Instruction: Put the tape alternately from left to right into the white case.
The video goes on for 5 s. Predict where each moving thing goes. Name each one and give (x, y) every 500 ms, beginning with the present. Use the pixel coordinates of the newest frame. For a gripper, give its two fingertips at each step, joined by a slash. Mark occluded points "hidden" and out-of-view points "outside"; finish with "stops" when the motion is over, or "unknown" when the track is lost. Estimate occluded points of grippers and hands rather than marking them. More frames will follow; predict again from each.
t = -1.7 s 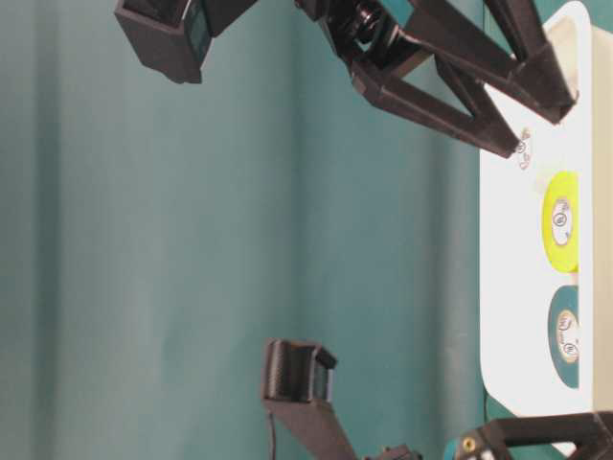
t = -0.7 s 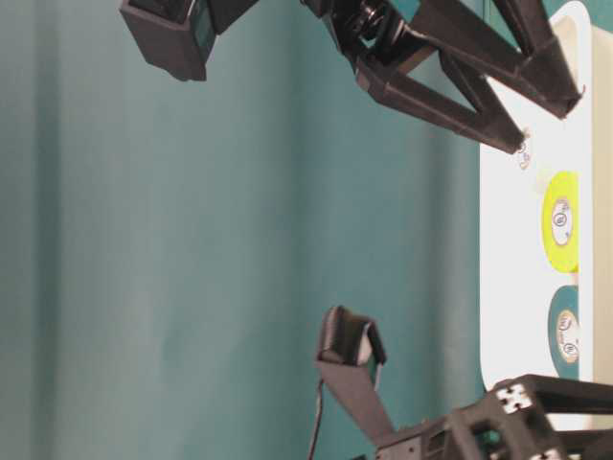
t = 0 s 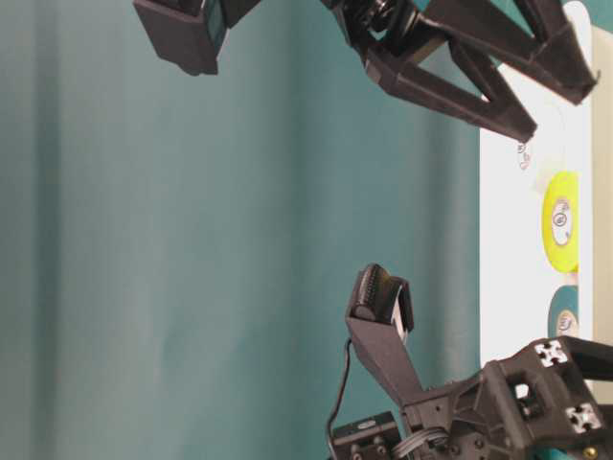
red tape roll: hidden hidden (611, 333) (573, 319) (505, 295) (470, 260) (477, 235) (492, 246) (504, 241) (534, 238) (534, 238)
robot's left gripper: outside outside outside (569, 370)/(570, 367) (522, 338)/(523, 335) (456, 269)/(457, 266) (462, 246)/(463, 243) (477, 256)/(478, 253) (478, 247)/(482, 242) (465, 259)/(493, 228) (460, 269)/(491, 244)
robot's right gripper: (575, 96)/(531, 132) (577, 94)/(533, 131) (578, 94)/(534, 131) (579, 94)/(534, 131) (579, 94)/(534, 131) (579, 94)/(534, 131) (575, 95)/(532, 134) (570, 100)/(527, 137) (564, 106)/(523, 142) stops

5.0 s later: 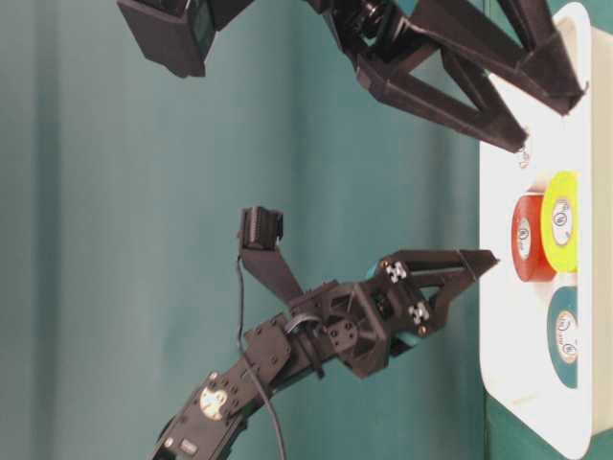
robot's left gripper: (460, 269)/(491, 244) (463, 286)/(504, 286) (523, 311)/(593, 352) (571, 350)/outside (560, 333)/outside (565, 339)/outside (565, 338)/outside (566, 339)/outside (566, 339)/outside (566, 339)/outside (569, 342)/outside
robot's right gripper: (562, 106)/(521, 143) (564, 106)/(523, 143) (563, 106)/(522, 143) (563, 106)/(523, 143) (564, 105)/(524, 142) (595, 75)/(543, 132) (597, 75)/(545, 130) outside/(608, 73) outside outside outside

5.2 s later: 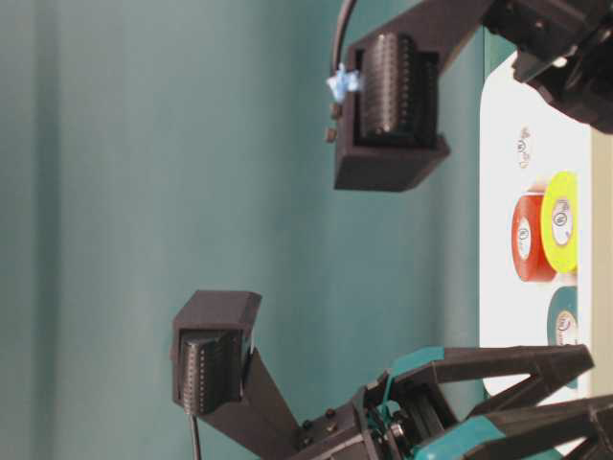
blue tape roll: hidden hidden hidden hidden (605, 94) (538, 99) (493, 113) (501, 109) (526, 113) (551, 118) (567, 121)
yellow tape roll: (566, 221) (566, 221) (566, 221) (566, 221) (566, 221) (566, 221) (566, 221) (566, 223) (566, 228) (565, 232) (565, 235)
robot's right gripper: outside outside outside outside outside/(589, 136) (511, 121)/(499, 123) (467, 127)/(457, 122) (494, 124)/(485, 116) (510, 119)/(501, 112) (522, 122)/(492, 102) (521, 122)/(493, 103)

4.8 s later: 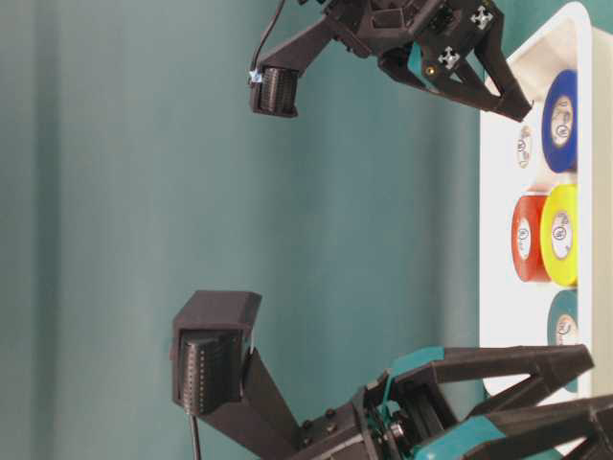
robot's left gripper: (569, 342)/outside (569, 342)/outside (568, 342)/outside (569, 342)/outside (570, 342)/outside (574, 348)/outside (566, 426)/outside outside outside outside outside
robot's right gripper: (521, 121)/(493, 102) (514, 130)/(488, 112) (455, 127)/(441, 125) (488, 88)/(464, 123) (545, 50)/(508, 105) (550, 49)/(512, 105) (550, 48)/(512, 104) (552, 48)/(513, 104) (566, 47)/(524, 103) stops

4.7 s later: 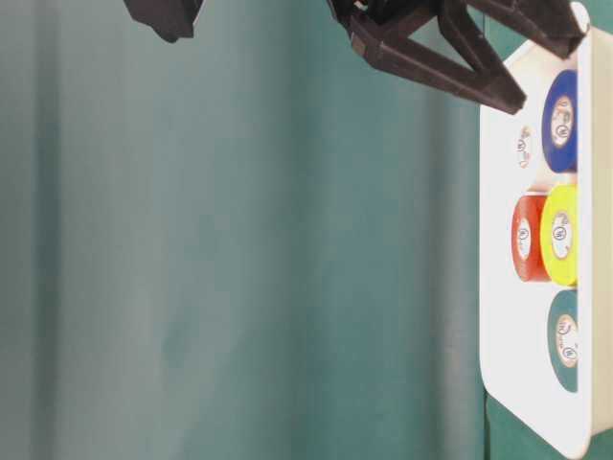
black tape roll: hidden hidden hidden hidden hidden hidden hidden hidden (497, 406) (488, 359) (488, 331)
robot's left gripper: outside outside outside outside outside outside outside outside (470, 389)/(471, 389) (468, 341)/(469, 340) (470, 328)/(472, 327)
robot's right gripper: (565, 48)/(523, 104) (564, 49)/(523, 105) (583, 47)/(538, 103) (580, 50)/(535, 105) (573, 56)/(530, 110) stops

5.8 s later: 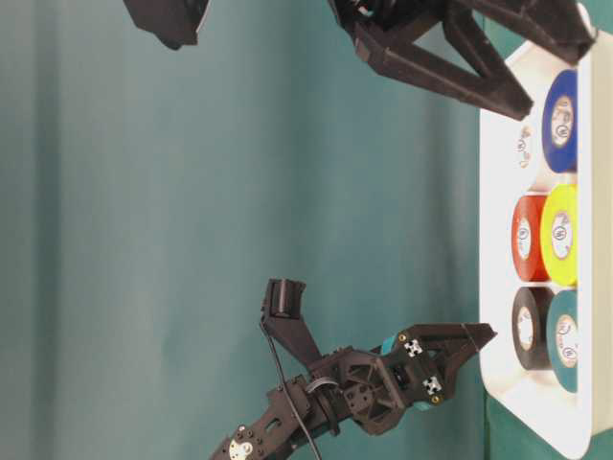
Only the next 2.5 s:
robot's left gripper: (461, 333)/(484, 324) (459, 346)/(492, 340) (480, 359)/(527, 383) (523, 368)/(582, 416) (542, 383)/(606, 437) (519, 391)/(576, 448)
robot's right gripper: (574, 55)/(530, 111) (576, 55)/(531, 109) (576, 55)/(531, 109) (576, 56)/(531, 109) (576, 55)/(531, 109) (544, 43)/(503, 94)

